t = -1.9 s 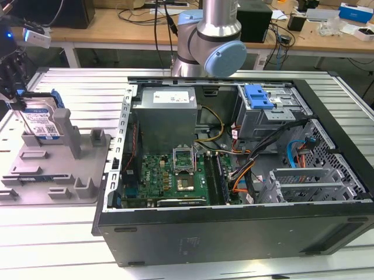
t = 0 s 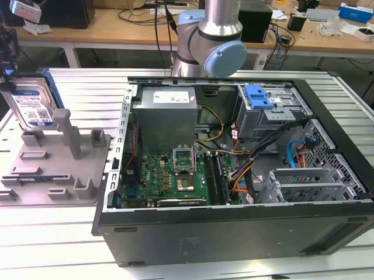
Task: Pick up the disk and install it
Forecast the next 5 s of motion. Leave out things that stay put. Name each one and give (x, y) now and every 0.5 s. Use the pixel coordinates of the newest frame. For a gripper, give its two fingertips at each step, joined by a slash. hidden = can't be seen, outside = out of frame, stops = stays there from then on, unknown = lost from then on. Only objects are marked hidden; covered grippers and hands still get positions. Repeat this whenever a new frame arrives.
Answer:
hard drive in blue caddy: (33, 102) (30, 96) (27, 90) (23, 82) (19, 71) (14, 61) (9, 51) (5, 41) (2, 33) (0, 27) (2, 28)
gripper: (16, 83)/(9, 90) (13, 77)/(6, 84) (8, 69)/(1, 76) (3, 60)/outside outside outside outside outside outside stops

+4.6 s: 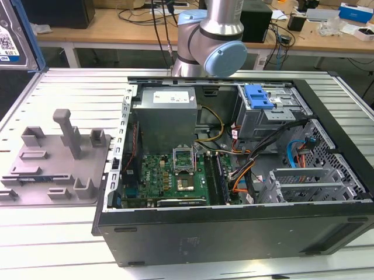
hard drive in blue caddy: (0, 26) (2, 28) (4, 30) (8, 32) (21, 35) (32, 38) (43, 40) (58, 43) (75, 46) (95, 50) (115, 55)
gripper: outside outside outside outside outside (5, 6)/outside (18, 8)/(9, 13) (34, 11)/(25, 16) (52, 14)/(45, 19) (72, 17)/(65, 23) (95, 22)/(89, 29)

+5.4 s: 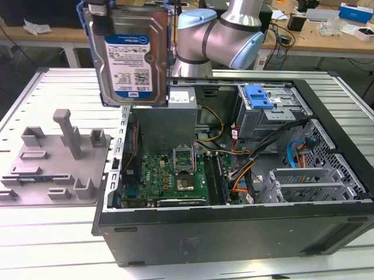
hard drive in blue caddy: (130, 59) (147, 64) (164, 68) (181, 73) (201, 77) (222, 82) (244, 85) (252, 87) stops
gripper: (112, 27)/(108, 34) (126, 30)/(122, 38) (142, 35)/(140, 43) (160, 39)/(159, 47) (175, 42)/(175, 51) (197, 46)/(198, 56) (223, 51)/(227, 60) (231, 52)/(235, 62) stops

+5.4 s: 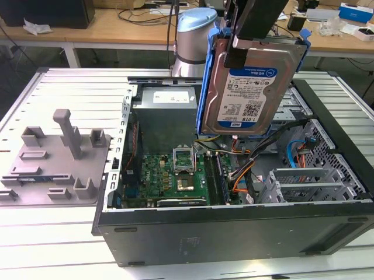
hard drive in blue caddy: (249, 88) (254, 88) (256, 90) (258, 92) (277, 98) (295, 103) (314, 109) (324, 113) (332, 117) (338, 120) (340, 121)
gripper: (228, 54)/(232, 64) (233, 54)/(237, 65) (233, 54)/(237, 65) (235, 59)/(239, 70) (246, 64)/(251, 76) (267, 67)/(274, 79) (297, 76)/(306, 88) (307, 81)/(316, 94) (316, 86)/(326, 99) (322, 89)/(332, 102) (325, 92)/(335, 105)

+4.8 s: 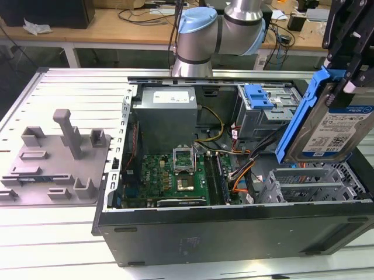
hard drive in blue caddy: (340, 121) (341, 122) (342, 124) (342, 125) (341, 127) (341, 128) (341, 129) (340, 131) (340, 132) stops
gripper: (323, 91)/(333, 104) (326, 94)/(336, 107) (327, 94)/(337, 107) (326, 94)/(336, 107) (326, 96)/(336, 109) (325, 98)/(335, 111) (325, 100)/(335, 114) (324, 102)/(334, 115) (324, 103)/(334, 116) (323, 104)/(333, 118) (322, 106)/(332, 120)

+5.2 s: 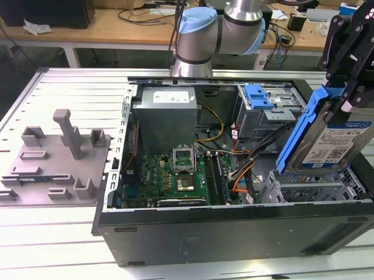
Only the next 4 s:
hard drive in blue caddy: (338, 135) (337, 137) (337, 139) (336, 140) (335, 142) (332, 147) (328, 153) (324, 160) (321, 164)
gripper: (322, 107)/(331, 120) (321, 108)/(331, 122) (321, 110)/(330, 124) (321, 112)/(330, 126) (320, 114)/(329, 128) (319, 117)/(328, 130) (315, 123)/(323, 137) (307, 136)/(314, 150) (304, 140)/(311, 154)

